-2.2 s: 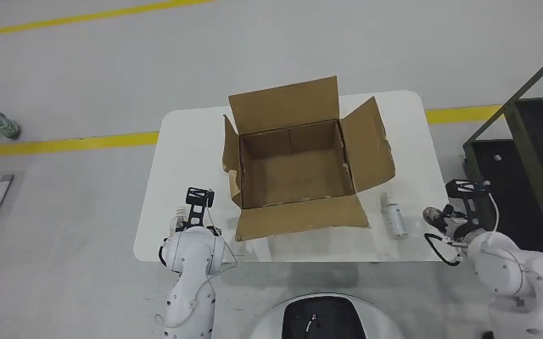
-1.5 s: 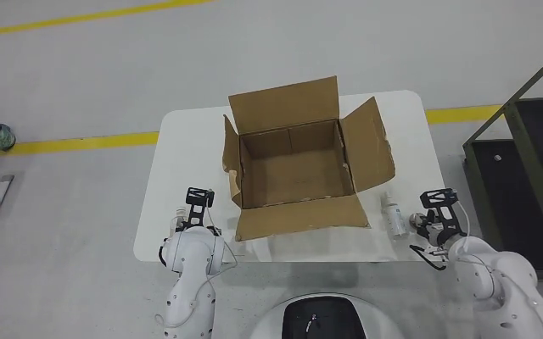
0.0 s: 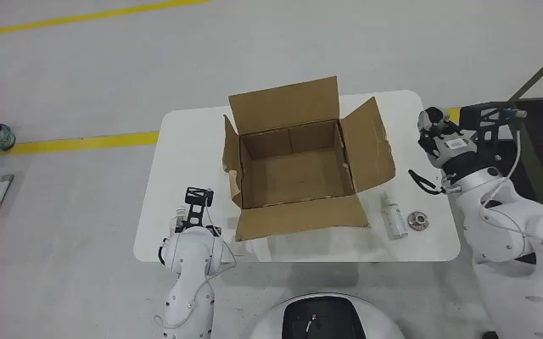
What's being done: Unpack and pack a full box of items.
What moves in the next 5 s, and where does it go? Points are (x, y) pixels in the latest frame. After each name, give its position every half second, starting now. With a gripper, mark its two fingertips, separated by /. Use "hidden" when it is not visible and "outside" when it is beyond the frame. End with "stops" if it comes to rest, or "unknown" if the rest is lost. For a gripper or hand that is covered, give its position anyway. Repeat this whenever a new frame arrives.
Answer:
robot's left gripper: (174, 224)/(223, 231) (150, 191)/(187, 188) (233, 143)/(234, 143) (236, 159)/(236, 159) (218, 165)/(219, 165) (215, 170)/(215, 170) (214, 166)/(215, 166) (157, 149)/(211, 148) (134, 181)/(190, 182) (142, 197)/(194, 202) (141, 249)/(189, 249)
robot's right gripper: (422, 113)/(423, 112) (377, 128)/(378, 128) (359, 141)/(359, 141) (361, 143)/(361, 143) (365, 148)/(365, 148) (368, 149)/(368, 149) (367, 148)/(368, 148) (361, 134)/(362, 134) (351, 132)/(351, 132) (345, 137)/(345, 137) (344, 142)/(344, 142)

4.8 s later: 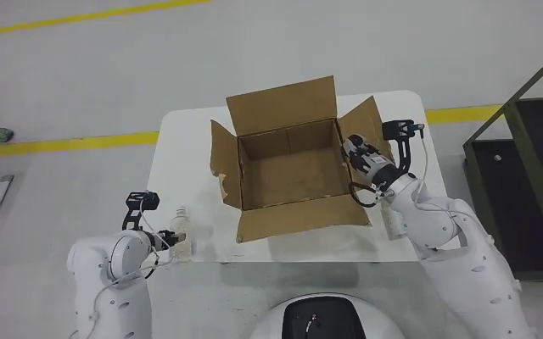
clear plastic water bottle: (181, 236) (181, 236) (181, 236) (181, 236) (180, 236) (177, 225) (173, 189) (172, 150) (181, 139) (219, 120) (247, 137)
robot's left gripper: (138, 235)/(188, 236) (145, 251)/(192, 247) (151, 244)/(198, 241) (154, 245)/(200, 244) (163, 246)/(196, 245) (166, 236)/(187, 235) (163, 201)/(186, 199) (164, 160)/(187, 157) (167, 158)/(189, 154) (225, 138)/(243, 132) (247, 155)/(265, 149)
robot's right gripper: (344, 141)/(345, 141) (345, 143)/(345, 143) (347, 144)/(347, 144) (349, 143)/(349, 143) (350, 142)/(350, 142) (361, 120)/(364, 120) (385, 117)/(411, 121) (379, 146)/(380, 146) (377, 154)/(377, 154) stops

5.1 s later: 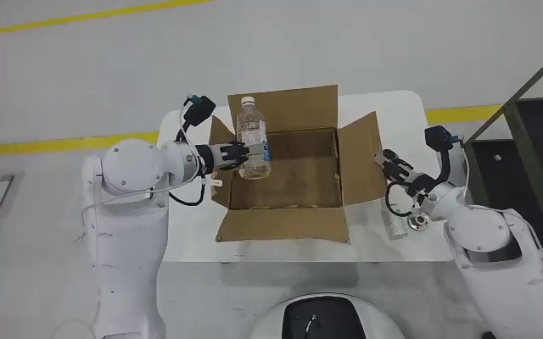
clear plastic water bottle: (253, 140) (266, 161) (273, 179) (269, 178) (273, 175) (279, 182) (276, 186) (274, 189) (272, 192) stops
robot's left gripper: (247, 155)/(265, 149) (277, 178)/(294, 171) (265, 189)/(282, 182) (259, 187)/(278, 183) (266, 183)/(287, 184) (267, 194)/(288, 196) (264, 198)/(284, 201) (261, 198)/(281, 201) (253, 197)/(285, 201) (250, 164)/(297, 172) (201, 119)/(257, 130)
robot's right gripper: (375, 157)/(375, 157) (375, 152)/(376, 152) (375, 153)/(375, 153) (373, 157)/(373, 157) (368, 154)/(379, 160) (383, 141)/(408, 157) (388, 140)/(411, 155) (390, 141)/(412, 156) (391, 143)/(415, 159) (391, 144)/(415, 160) (406, 151)/(421, 151)

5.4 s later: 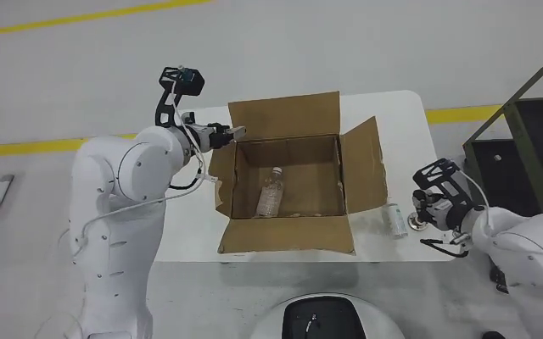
white spray bottle: (394, 216) (394, 216) (394, 216) (394, 216) (396, 207) (400, 196) (438, 141) (394, 125) (367, 130) (313, 151) (292, 168)
robot's left gripper: (191, 123)/(248, 132) (191, 123)/(248, 132) (191, 123)/(248, 132) (191, 123)/(248, 132) (191, 123)/(248, 132) (191, 123)/(248, 132) (153, 125)/(215, 136) (128, 143)/(192, 147) (127, 143)/(190, 147) (106, 144)/(171, 144) (108, 145)/(173, 144)
robot's right gripper: (413, 200)/(413, 199) (414, 214)/(414, 213) (398, 221)/(421, 213) (386, 223)/(412, 214) (382, 225)/(405, 217) (389, 222)/(399, 218) (426, 150)/(437, 152) (381, 134)/(387, 137) (357, 140)/(363, 141) (285, 171)/(295, 171) (285, 178)/(295, 178)

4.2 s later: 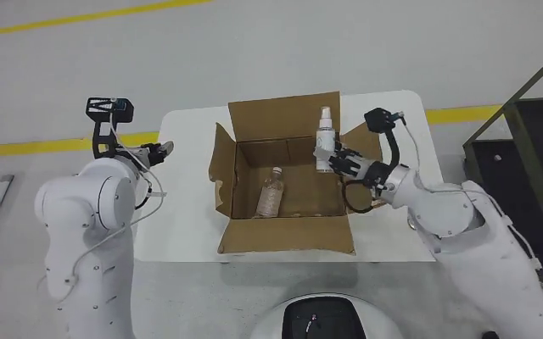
white spray bottle: (326, 142) (305, 158) (295, 175) (298, 186) (292, 192) (288, 192) stops
robot's right gripper: (316, 151)/(324, 152) (286, 176)/(296, 176) (285, 186)/(295, 186) (291, 196)/(301, 198) (287, 198)/(297, 199) (282, 197)/(294, 199) (272, 187)/(300, 191) (288, 144)/(307, 145) (384, 123)/(384, 123) (380, 129)/(380, 129) (430, 173)/(431, 173)

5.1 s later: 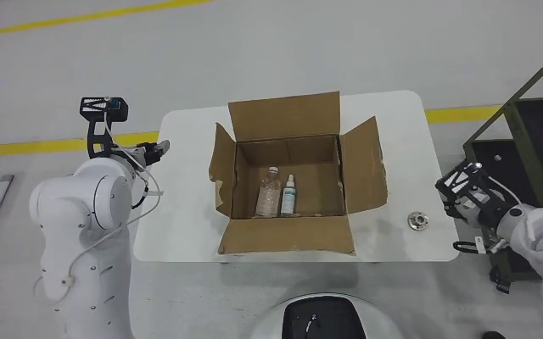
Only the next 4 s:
robot's right gripper: (437, 186)/(437, 186) (438, 195)/(438, 195) (429, 210)/(429, 210) (405, 220)/(442, 205) (401, 224)/(448, 204) (412, 225)/(434, 216) (414, 227)/(437, 219) (410, 225)/(431, 218) (411, 223)/(426, 218)

